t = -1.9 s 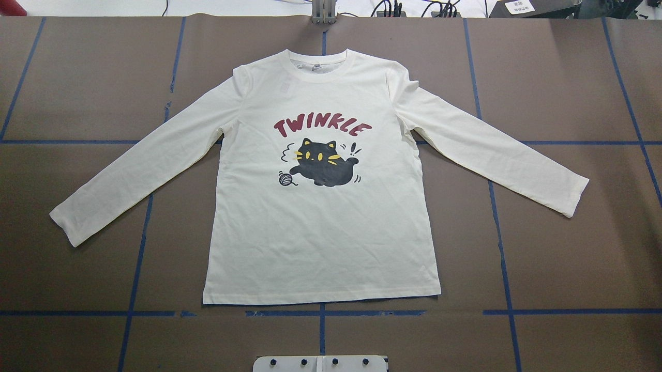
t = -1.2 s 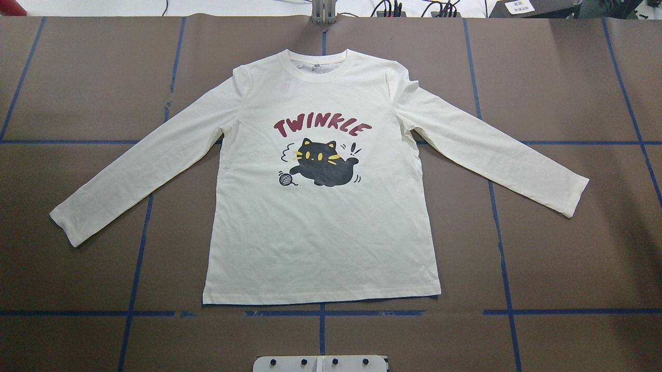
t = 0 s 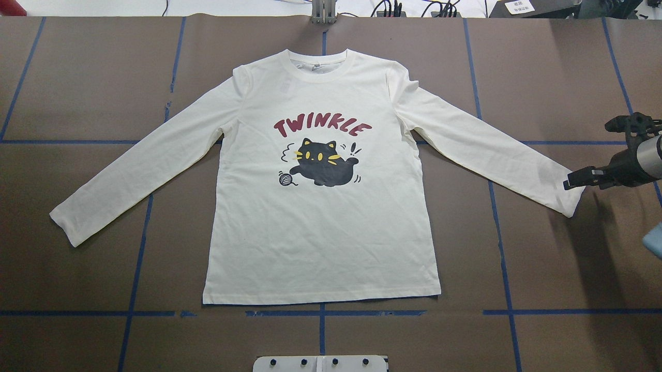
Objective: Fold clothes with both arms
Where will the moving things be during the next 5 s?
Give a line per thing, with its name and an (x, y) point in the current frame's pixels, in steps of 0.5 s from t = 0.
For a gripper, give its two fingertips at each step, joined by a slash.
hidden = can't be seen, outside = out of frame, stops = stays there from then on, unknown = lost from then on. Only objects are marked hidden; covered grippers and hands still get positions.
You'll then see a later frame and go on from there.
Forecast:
white long-sleeve cat shirt: (317, 176) (317, 176) (317, 176) (317, 176) (315, 176) (311, 176) (305, 176) (296, 178) stops
robot's right gripper: (566, 186)/(599, 185) (559, 195)/(593, 194) (557, 196)/(587, 195) (559, 194)/(575, 194) (566, 187)/(567, 187) (519, 146)/(520, 147) (433, 79)/(433, 79) (317, 52)/(318, 53) (261, 94)/(262, 94) (218, 101)/(231, 100) (197, 100)/(237, 103)

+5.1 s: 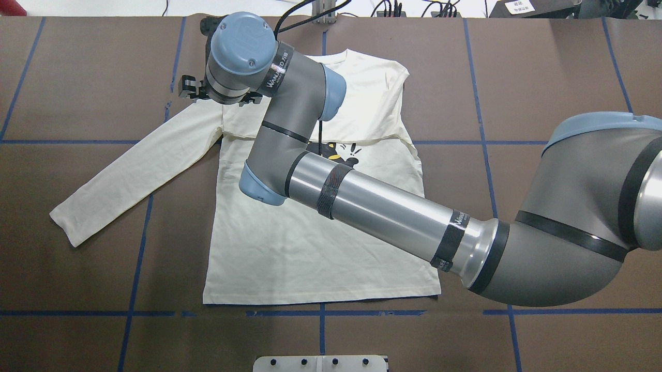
robot's left gripper: outside outside/(7, 113) (31, 163)/(68, 149) (45, 200)/(82, 183) (45, 220)/(81, 204) (47, 230)/(83, 216) (50, 231)/(79, 219) (59, 229)/(73, 223) (70, 225)/(70, 225) (105, 210)/(106, 209) (150, 140)/(150, 140)
robot's right gripper: (201, 98)/(243, 102) (281, 83)/(322, 88) (386, 81)/(427, 82) (441, 81)/(481, 82) (445, 80)/(484, 82) (445, 80)/(485, 81) (445, 79)/(484, 81) (445, 79)/(485, 81) (446, 78)/(486, 80) (458, 83)/(498, 85) (486, 102)/(525, 104)

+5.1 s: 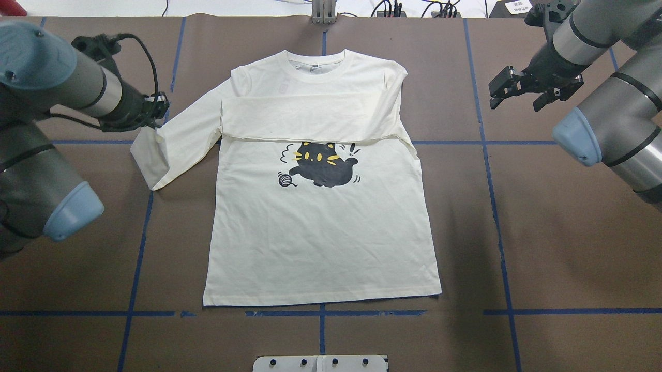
robot's left gripper: (158, 125)/(159, 124) (230, 49)/(231, 48) (318, 37)/(319, 36) (379, 58)/(380, 57) (382, 87)/(400, 74) (334, 103)/(368, 86) (244, 122)/(282, 116) (169, 107)/(213, 108) stops
robot's right gripper: (492, 106)/(532, 108) (519, 121)/(560, 123) (521, 121)/(562, 123) (520, 120)/(561, 122) (518, 119)/(559, 121) (502, 127)/(542, 129) (448, 175)/(489, 180) (412, 251)/(451, 259) (415, 285)/(454, 294) (416, 286)/(451, 294) (426, 278)/(449, 285)

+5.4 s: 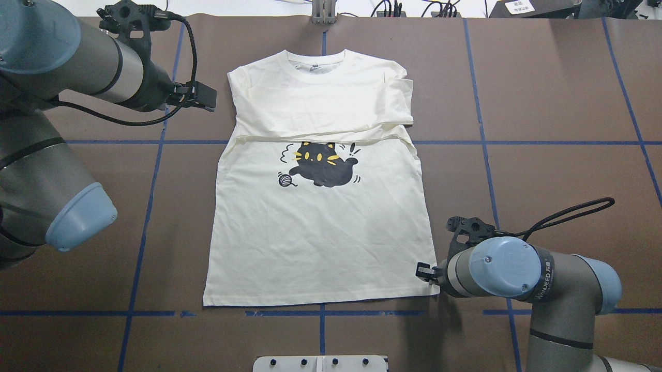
robot's left gripper: (166, 104)/(211, 106) (165, 105)/(210, 107) (167, 104)/(212, 106) (168, 104)/(212, 106) (169, 103)/(214, 105) (182, 142)/(225, 137) (202, 224)/(244, 210) (205, 280)/(245, 261) (192, 304)/(229, 286) stops
robot's right gripper: (432, 280)/(441, 282) (429, 280)/(438, 283) (428, 281)/(439, 284) (427, 285)/(438, 288) (430, 287)/(432, 287) (425, 278)/(426, 278) (422, 251)/(423, 252) (418, 239)/(419, 240) stops

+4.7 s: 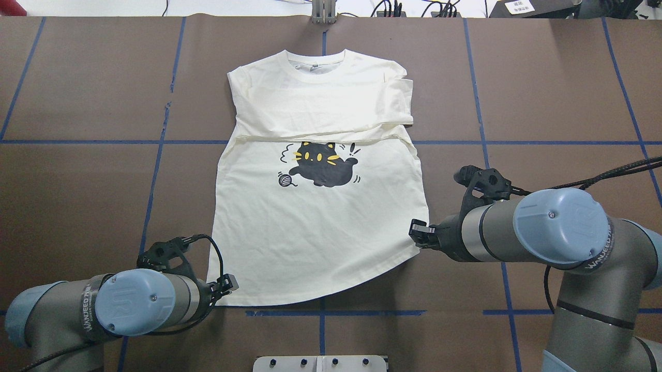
white long-sleeve cat shirt: (317, 178) (317, 178) (317, 178) (317, 178) (316, 179) (316, 179) (317, 182) (320, 192) (318, 206) (316, 221) (314, 222)
robot's left gripper: (194, 305)/(228, 289) (192, 303)/(225, 287) (193, 300)/(223, 285) (195, 300)/(219, 288) (204, 296)/(214, 292) (209, 293)/(211, 293) (213, 291)/(215, 291) (209, 297)/(210, 296) (189, 329)/(191, 329) (191, 339)/(193, 338) (185, 288)/(186, 288)
robot's right gripper: (419, 242)/(420, 242) (419, 242)/(420, 242) (420, 242)/(421, 242) (420, 242)/(421, 242) (420, 242)/(420, 242) (421, 242)/(422, 243) (426, 247)/(427, 248) (441, 278)/(442, 278) (449, 322)/(451, 323) (436, 318)/(438, 318) (433, 259)/(434, 259)

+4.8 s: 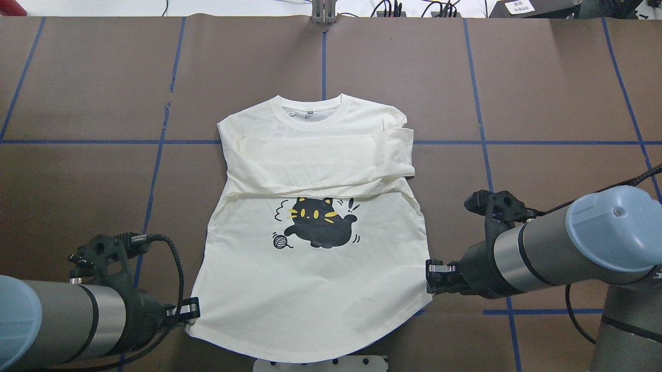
white long-sleeve cat shirt: (314, 230) (314, 206) (314, 182) (314, 173) (312, 166) stops
robot's left gripper: (189, 309)/(191, 308) (187, 259)/(188, 259) (183, 203)/(184, 203) (188, 159)/(189, 159) (189, 129)/(190, 128) (200, 115)/(201, 115) (202, 114)/(205, 113) (194, 111)/(223, 102) (192, 107)/(228, 96) stops
robot's right gripper: (429, 280)/(430, 280) (436, 225)/(437, 225) (432, 185)/(433, 185) (428, 143)/(429, 144) (420, 116)/(421, 116) (409, 101)/(410, 101) (404, 100)/(404, 100) (393, 97)/(410, 103) (386, 118)/(421, 130) (399, 180)/(435, 189) (400, 196)/(437, 204)

